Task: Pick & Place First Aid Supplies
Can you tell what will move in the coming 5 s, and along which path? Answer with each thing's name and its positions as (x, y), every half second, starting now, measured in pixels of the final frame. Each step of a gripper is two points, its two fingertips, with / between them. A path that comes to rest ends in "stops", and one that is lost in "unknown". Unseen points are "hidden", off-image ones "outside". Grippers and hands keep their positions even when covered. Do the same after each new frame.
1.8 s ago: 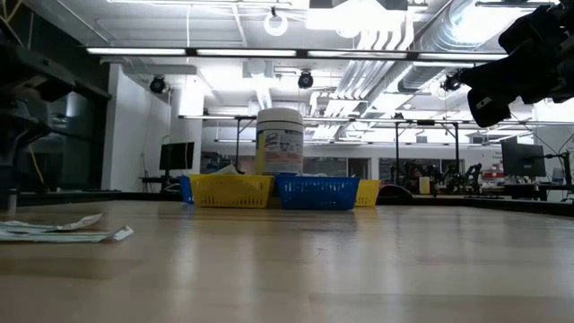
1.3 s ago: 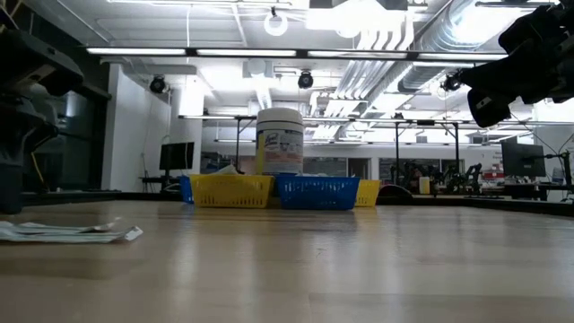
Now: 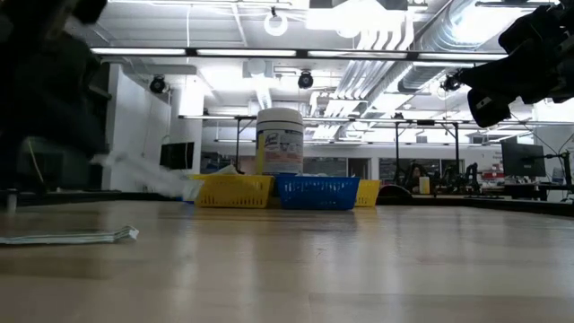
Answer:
white flat wrapped packet: (148, 174) (183, 118) (211, 109) (226, 136) hidden hidden hidden hidden hidden hidden hidden
robot's left gripper: (95, 156)/(95, 156) (145, 89)/(145, 89) (185, 97)/(185, 97) (208, 121)/(208, 121) (220, 154)/(220, 154) (217, 166)/(220, 162) (202, 141)/(206, 131) (137, 127)/(140, 114) (126, 112)/(122, 93) (148, 162)/(126, 149) (121, 188)/(79, 190)

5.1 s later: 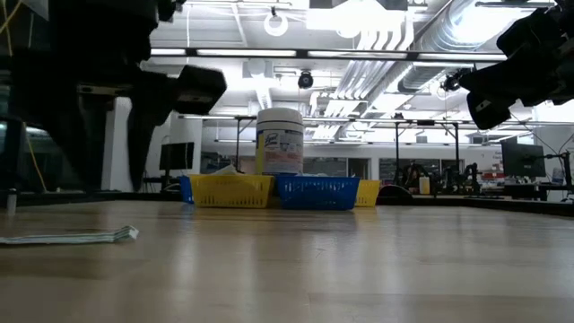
white flat wrapped packet: (65, 238) (65, 238) (65, 238) (65, 238) (63, 239) (86, 229) (117, 216) (184, 149) (252, 82) (245, 128) (232, 151)
robot's left gripper: (127, 188)/(86, 191) (134, 202)/(93, 209) (143, 204)/(103, 212) (138, 211)/(97, 217) (117, 260)/(77, 265) (69, 283)/(68, 283) (161, 188)/(160, 188) (207, 99)/(207, 99) (239, 71)/(239, 71) (225, 119)/(225, 119) (224, 154)/(224, 154)

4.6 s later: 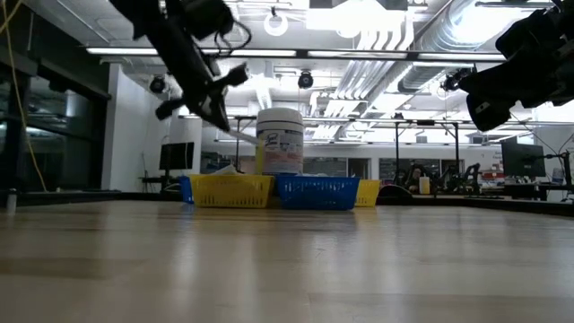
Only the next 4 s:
white flat wrapped packet: (244, 137) (229, 154) (213, 170) hidden hidden hidden hidden hidden hidden
robot's left gripper: (227, 129)/(227, 129) (224, 157)/(224, 157) (215, 167)/(217, 166) (228, 157)/(241, 150) (244, 116)/(257, 106) (244, 66)/(248, 48) (169, 87)/(163, 69) (155, 98)/(148, 84) (147, 87)/(139, 73)

